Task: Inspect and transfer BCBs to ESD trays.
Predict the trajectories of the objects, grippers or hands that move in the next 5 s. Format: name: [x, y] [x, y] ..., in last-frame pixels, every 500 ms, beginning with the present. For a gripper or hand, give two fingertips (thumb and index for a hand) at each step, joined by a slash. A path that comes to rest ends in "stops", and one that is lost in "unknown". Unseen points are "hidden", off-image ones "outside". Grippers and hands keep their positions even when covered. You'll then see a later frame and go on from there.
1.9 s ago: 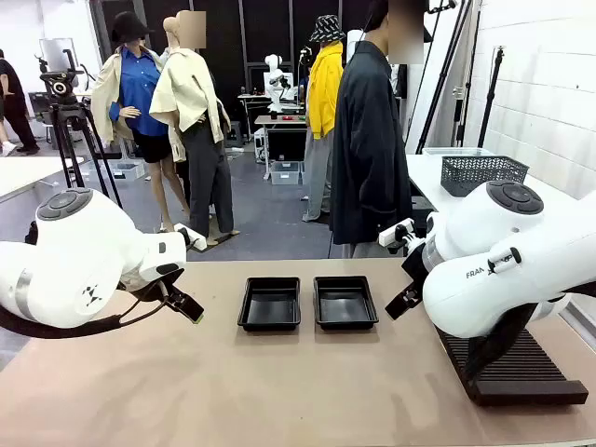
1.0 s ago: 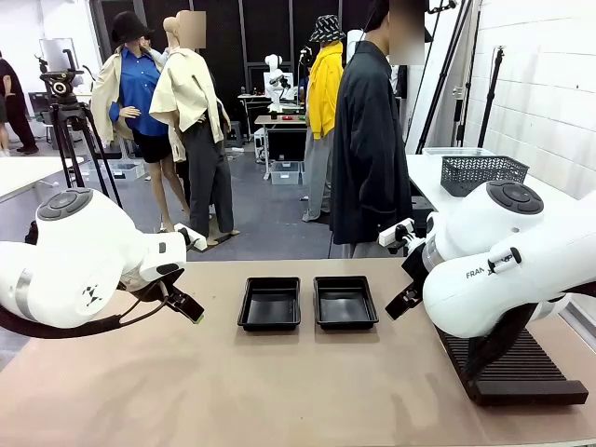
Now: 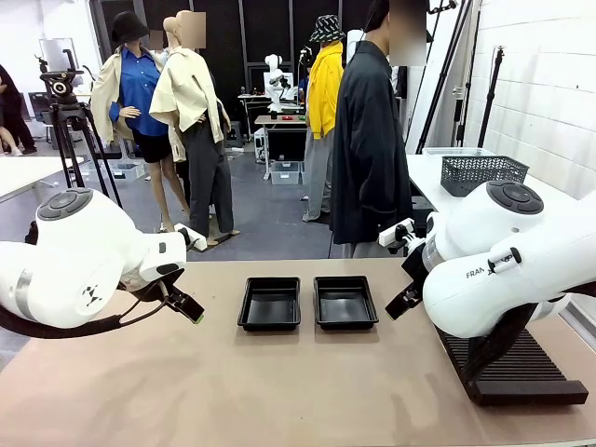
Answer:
hand on the right: [391, 237]/[387, 244] [395, 237]/[390, 243] [415, 205]/[414, 210] [468, 172]/[473, 175] [479, 174]/[486, 179] [477, 157]/[482, 162] [473, 135]/[478, 139] [470, 124]/[476, 127] stops
robot's left gripper: [199, 319]/[169, 301] [198, 313]/[169, 297] [180, 266]/[162, 265] [137, 253]/[127, 271] [96, 223]/[98, 254] [83, 207]/[88, 240] stops
robot's right gripper: [420, 295]/[391, 316] [424, 287]/[394, 306] [434, 253]/[408, 255] [465, 239]/[458, 215] [511, 234]/[517, 202] [523, 234]/[535, 201] stops

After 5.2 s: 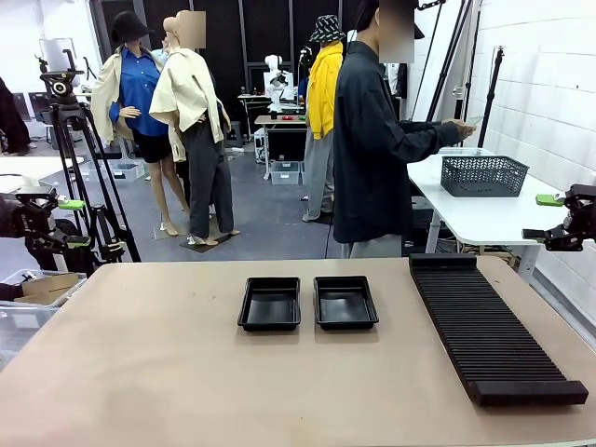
green circuit board: [472, 122] [472, 122] [472, 121] [471, 121] [467, 122] [473, 119] [445, 150] [416, 197] [437, 256] [462, 280] [469, 287]
hand on the right: [469, 126]/[476, 129] [471, 124]/[478, 126] [472, 122]/[479, 124] [473, 121]/[481, 123] [472, 123]/[486, 128] [471, 119]/[478, 120] [445, 146]/[451, 150] [415, 185]/[420, 194] [440, 242]/[447, 254] [464, 265]/[473, 278] [471, 274]/[480, 287]
hand on the left: [462, 121]/[468, 124] [461, 120]/[467, 123] [461, 120]/[466, 123] [458, 119]/[464, 122] [450, 115]/[456, 119] [458, 117]/[465, 120] outside outside outside outside outside

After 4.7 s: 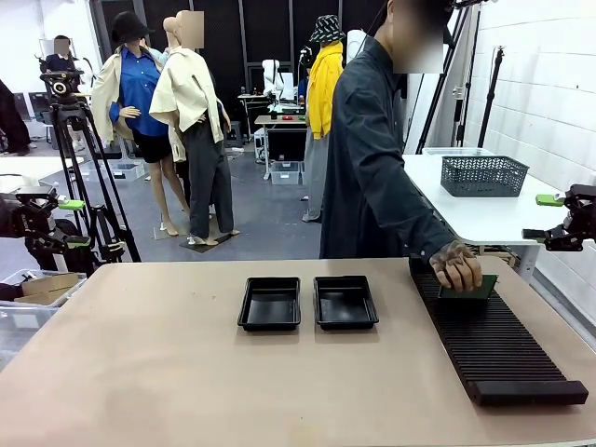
hand on the right: [469, 272]/[479, 285] [471, 275]/[481, 289] [474, 278]/[484, 293] [458, 227]/[472, 234] [414, 224]/[419, 231] [353, 242]/[349, 249] [340, 244]/[336, 250] [361, 245]/[357, 251] [386, 246]/[381, 252] [434, 196]/[434, 203] outside
robot's right gripper: [523, 234]/[536, 202] [523, 234]/[536, 202] [523, 234]/[536, 202] [523, 234]/[536, 202] [516, 235]/[525, 204] [485, 235]/[485, 214] [467, 244]/[464, 238] [469, 245]/[474, 251] [469, 241]/[480, 254] [471, 250]/[485, 269] [473, 262]/[487, 282]

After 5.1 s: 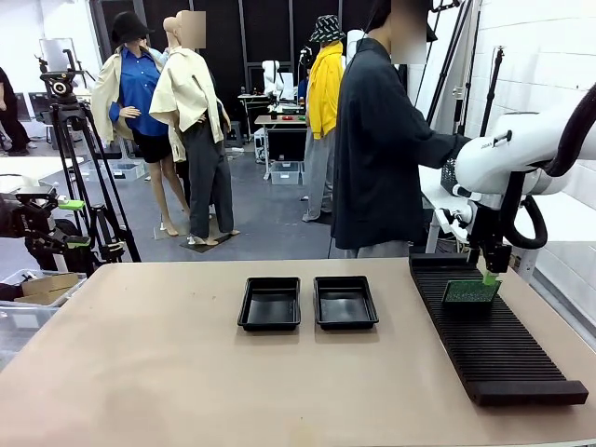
green circuit board: [471, 291] [471, 291] [471, 291] [471, 291] [471, 291] [471, 291] [470, 289] [470, 289] [467, 278] [461, 266] [453, 256]
robot's right gripper: [473, 264]/[487, 284] [470, 266]/[484, 287] [465, 270]/[479, 291] [465, 274]/[478, 295] [465, 281]/[474, 295] [467, 286]/[474, 297] [468, 288]/[471, 293] [469, 290]/[469, 290] [467, 286]/[467, 286] [461, 266]/[461, 267] [455, 258]/[455, 258]

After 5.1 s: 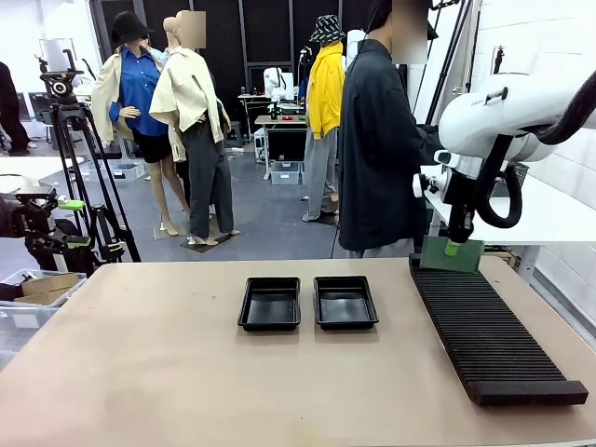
green circuit board: [452, 254] [431, 244] [407, 242] [375, 237] [342, 255] [311, 276] [289, 288] [275, 298] [267, 297] stops
robot's right gripper: [450, 254]/[450, 254] [430, 243]/[429, 244] [404, 239]/[403, 238] [375, 233]/[374, 232] [339, 254]/[338, 253] [312, 271]/[311, 270] [291, 281]/[290, 280] [277, 293]/[276, 293] [268, 291]/[267, 291] stops

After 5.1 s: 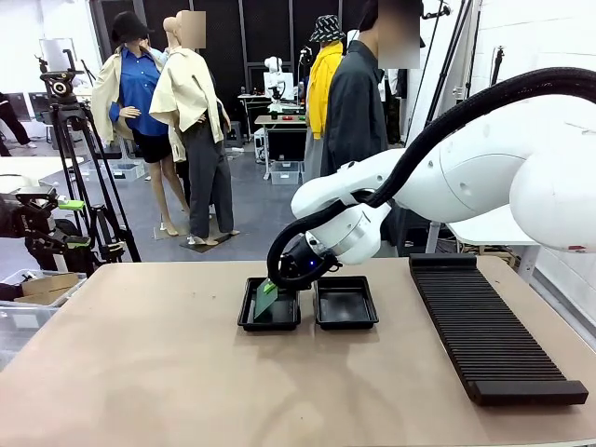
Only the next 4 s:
green circuit board: [265, 298] [268, 301] [270, 306] [274, 310] stops
hand on the right: outside outside outside [375, 236]/[371, 242] [392, 231]/[387, 237] [407, 227]/[401, 235] outside outside outside
robot's right gripper: [267, 291]/[266, 291] [270, 295]/[269, 294] [280, 296]/[263, 288] [294, 284]/[261, 273] [296, 282]/[262, 270] [295, 282]/[261, 271] [295, 282]/[261, 271] [295, 282]/[261, 271] [297, 278]/[263, 265]

